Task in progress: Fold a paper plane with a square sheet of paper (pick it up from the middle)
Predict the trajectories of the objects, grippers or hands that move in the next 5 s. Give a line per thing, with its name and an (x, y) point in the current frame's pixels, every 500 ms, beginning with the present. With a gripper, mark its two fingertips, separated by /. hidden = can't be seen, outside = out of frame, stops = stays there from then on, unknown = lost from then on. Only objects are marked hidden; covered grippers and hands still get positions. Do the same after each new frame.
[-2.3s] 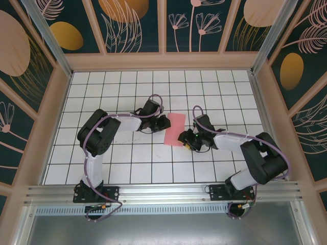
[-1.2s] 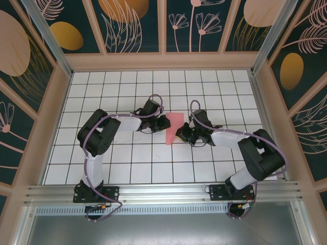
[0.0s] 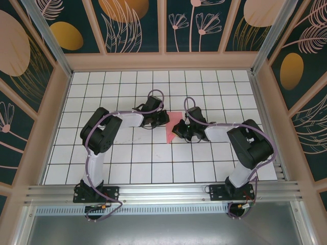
robot's left gripper: (167, 120)/(168, 120) (167, 120)/(168, 120) (167, 121)/(168, 120) (167, 121)/(168, 120) (167, 121)/(168, 120) (164, 119)/(167, 118) (156, 117)/(159, 116) (164, 123)/(164, 122) (169, 127)/(169, 126) stops

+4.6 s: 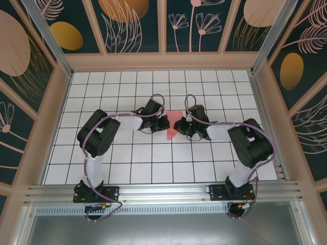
robot's right gripper: (174, 127)/(174, 128) (178, 129)/(178, 129) (175, 128)/(176, 128) (182, 127)/(182, 127) (177, 123)/(177, 123) (184, 124)/(184, 124) (175, 126)/(175, 126) (170, 136)/(170, 136) (171, 140)/(171, 140) (171, 137)/(171, 137) (168, 136)/(169, 136)

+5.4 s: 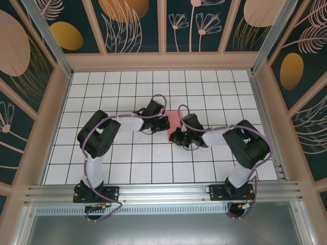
robot's left gripper: (167, 127)/(168, 127) (167, 127)/(168, 127) (167, 127)/(168, 127) (167, 127)/(168, 127) (167, 127)/(168, 127) (162, 124)/(163, 124) (169, 136)/(169, 136) (170, 140)/(170, 140) stops
robot's right gripper: (169, 140)/(170, 140) (169, 137)/(169, 137) (167, 140)/(167, 140) (171, 133)/(172, 134) (172, 133)/(172, 133) (172, 134)/(172, 134) (172, 134)/(172, 134) (172, 134)/(172, 134) (171, 135)/(172, 135) (177, 132)/(178, 132) (182, 122)/(182, 122)

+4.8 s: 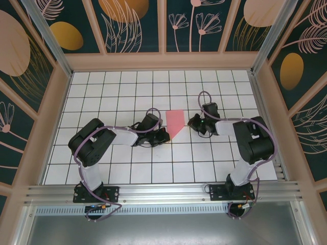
robot's left gripper: (169, 140)/(169, 139) (169, 140)/(169, 139) (169, 140)/(169, 139) (169, 139)/(170, 139) (173, 127)/(174, 126) (167, 130)/(168, 130) (166, 130)/(168, 130) (164, 130)/(167, 129) (164, 129)/(167, 128) stops
robot's right gripper: (188, 124)/(189, 124) (174, 128)/(174, 128) (185, 124)/(185, 124) (186, 120)/(189, 122) (184, 123)/(188, 126) (183, 125)/(186, 127) (179, 126)/(182, 128) (182, 124)/(185, 126) (178, 125)/(181, 128) (181, 122)/(186, 126) (180, 123)/(184, 127)

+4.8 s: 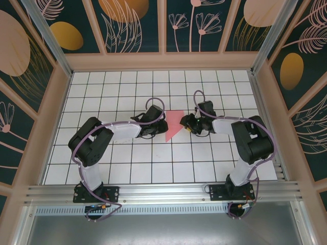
robot's left gripper: (163, 128)/(166, 127) (163, 128)/(165, 127) (159, 126)/(163, 125) (146, 122)/(160, 118) (149, 115)/(162, 117) (158, 122)/(166, 129) (165, 125)/(170, 130) (165, 125)/(169, 129) (166, 126)/(168, 128) (164, 124)/(169, 129) (165, 123)/(170, 128)
robot's right gripper: (181, 123)/(185, 127) (179, 122)/(183, 126) (175, 124)/(177, 127) (177, 117)/(178, 117) (177, 118)/(177, 118) (176, 120)/(176, 120) (175, 122)/(175, 123) (174, 122)/(175, 124) (178, 118)/(182, 123) (176, 120)/(178, 123) (177, 122)/(177, 123)

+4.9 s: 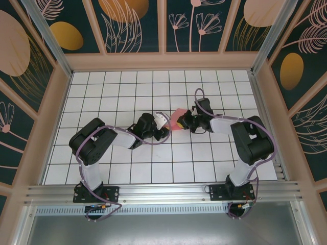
robot's left gripper: (165, 123)/(170, 128) (167, 124)/(170, 129) (169, 127)/(170, 128) (172, 128)/(172, 129) (173, 129)/(173, 129) (172, 130)/(174, 130) (168, 130)/(172, 132) (166, 127)/(171, 131) (167, 131)/(170, 134) (169, 132)/(170, 133) (172, 133)/(173, 134)
robot's right gripper: (177, 123)/(177, 123) (176, 123)/(176, 123) (176, 118)/(181, 123) (181, 125)/(185, 128) (179, 125)/(182, 128) stops

